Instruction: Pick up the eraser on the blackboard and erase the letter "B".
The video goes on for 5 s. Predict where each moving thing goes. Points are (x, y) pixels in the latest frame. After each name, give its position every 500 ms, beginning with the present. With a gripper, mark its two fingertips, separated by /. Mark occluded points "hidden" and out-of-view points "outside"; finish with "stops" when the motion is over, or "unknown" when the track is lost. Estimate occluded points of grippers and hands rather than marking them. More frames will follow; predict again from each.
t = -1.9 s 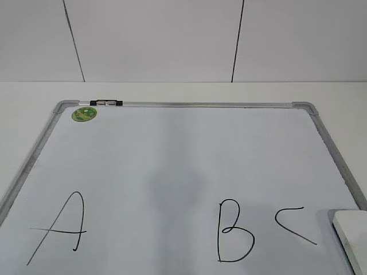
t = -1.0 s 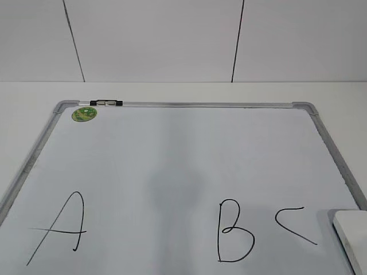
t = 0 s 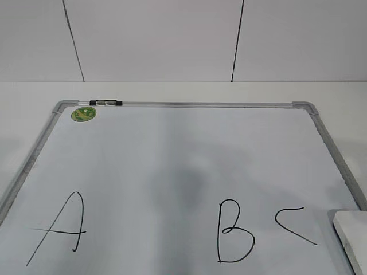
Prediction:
robot's left gripper: outside outside (20, 130)/(34, 131) (32, 140)/(44, 141) (35, 145)/(48, 146) (38, 154)/(50, 155) (43, 154)/(44, 154) stops
robot's right gripper: outside outside outside outside outside outside outside outside outside outside (354, 255)/outside

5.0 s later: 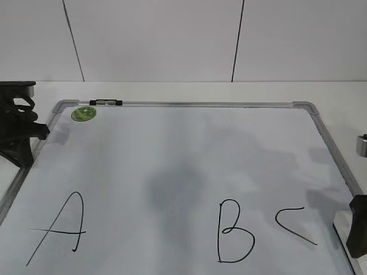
white eraser: (364, 247) (364, 247) (364, 247) (365, 247) (366, 247) (365, 224) (309, 221) (260, 227) (240, 235) (214, 253) (213, 245)
robot's right gripper: (355, 256)/outside (357, 253)/outside (351, 259)/outside (351, 262)/outside (353, 262)/outside (355, 226)/outside (286, 216)/(323, 211) (238, 230)/(270, 220) (231, 234)/(263, 222) (179, 269)/(213, 250) (184, 259)/(218, 243)

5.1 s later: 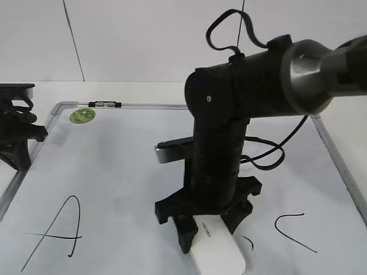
white eraser: (213, 243) (249, 205) (247, 208) (211, 237) (203, 240) (240, 194) (248, 161) (311, 141) (341, 153) (343, 158) (343, 161)
robot's right gripper: (188, 251)/(222, 237) (231, 207)/(263, 202) (227, 213)/(258, 204) (182, 252)/(213, 233) (175, 254)/(206, 232) (222, 196)/(251, 188) (225, 163)/(253, 158) (290, 130)/(320, 131) (319, 157)/(349, 158) (322, 156)/(352, 156) (319, 164)/(348, 163)

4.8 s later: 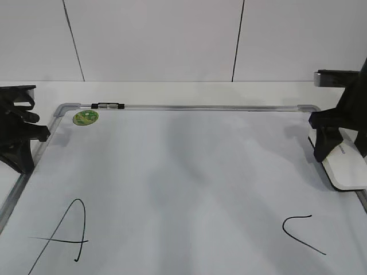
white eraser: (342, 158) (343, 164) (345, 166) (346, 168) (344, 171) stops
robot's left gripper: (44, 161)/(45, 161) (44, 161)/(45, 161) (44, 161)/(46, 161) (44, 161)/(46, 161) (44, 161)/(46, 161) (44, 161)/(46, 161) (43, 161)/(45, 161) (41, 162)/(45, 161) (28, 161)/(45, 160) (5, 135)/(24, 134) outside
robot's right gripper: (321, 156)/(350, 156) (321, 164)/(350, 163) (323, 167)/(353, 168) (326, 167)/(356, 167) (323, 167)/(359, 167) (326, 109)/(361, 109) (337, 79)/outside (350, 58)/outside (356, 46)/outside outside outside

